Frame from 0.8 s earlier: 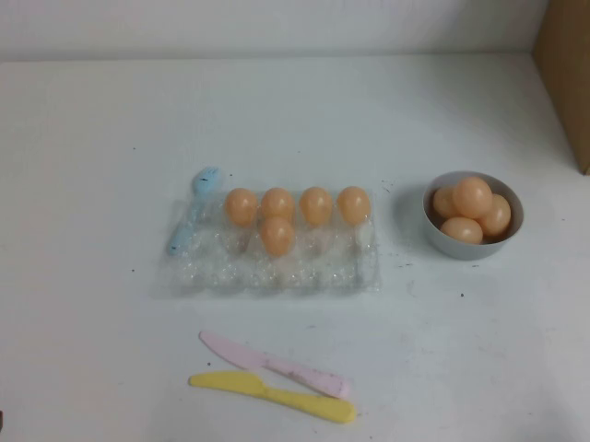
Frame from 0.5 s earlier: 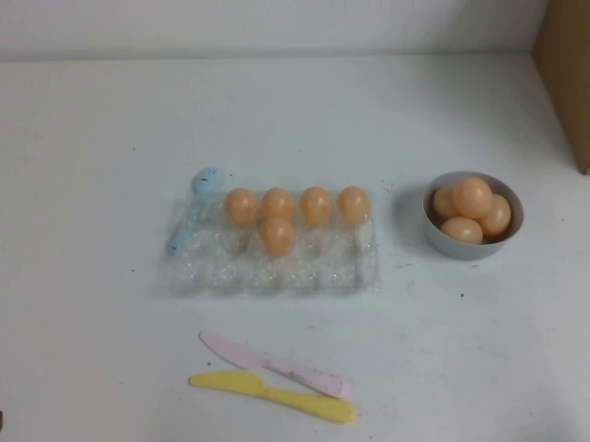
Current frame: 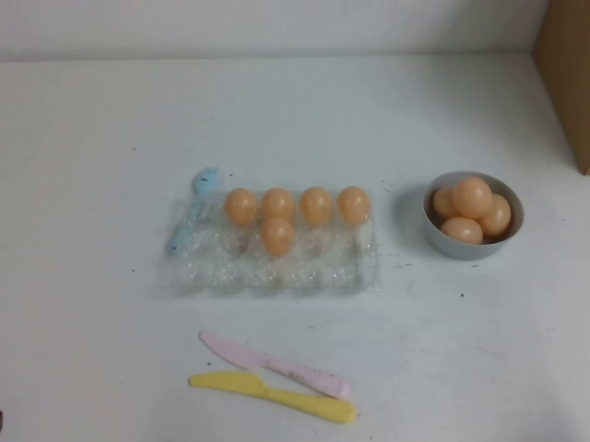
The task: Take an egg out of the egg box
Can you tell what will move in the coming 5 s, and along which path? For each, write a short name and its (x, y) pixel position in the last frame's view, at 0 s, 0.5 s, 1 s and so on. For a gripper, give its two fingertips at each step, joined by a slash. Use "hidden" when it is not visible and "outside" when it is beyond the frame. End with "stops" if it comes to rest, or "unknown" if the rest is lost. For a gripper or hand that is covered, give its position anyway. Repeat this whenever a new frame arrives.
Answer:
robot's left gripper: outside outside outside outside (33, 243)/(33, 243) (163, 179)/(165, 180) (232, 174)/(240, 214) (275, 196)/(277, 233) (279, 215)/(279, 251) (281, 219)/(282, 254) (282, 219)/(283, 251)

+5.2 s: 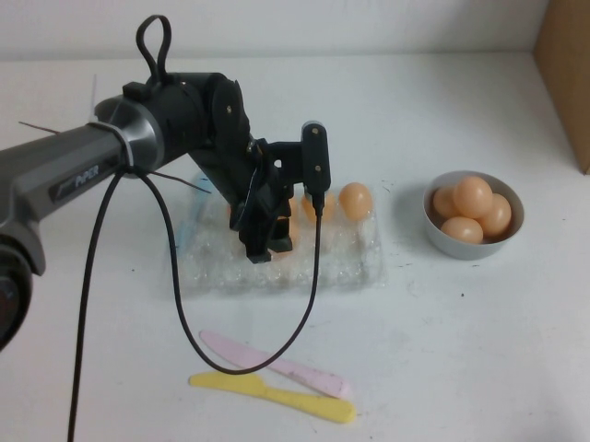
brown egg: (282, 234) (278, 203) (345, 152) (447, 187) (450, 209) stops
brown egg: (472, 197) (472, 197) (472, 197) (472, 197) (478, 194) (482, 184) stops
brown egg: (462, 232) (462, 232) (462, 232) (462, 232) (472, 234) stops
robot's left gripper: (282, 222)/(283, 246) (280, 200)/(282, 225) (341, 136)/(348, 165) (444, 171)/(456, 197) (445, 198)/(457, 222) (443, 189)/(457, 217) (447, 142)/(459, 174) (319, 122)/(319, 122) (164, 171)/(164, 171) (75, 239)/(75, 239) outside

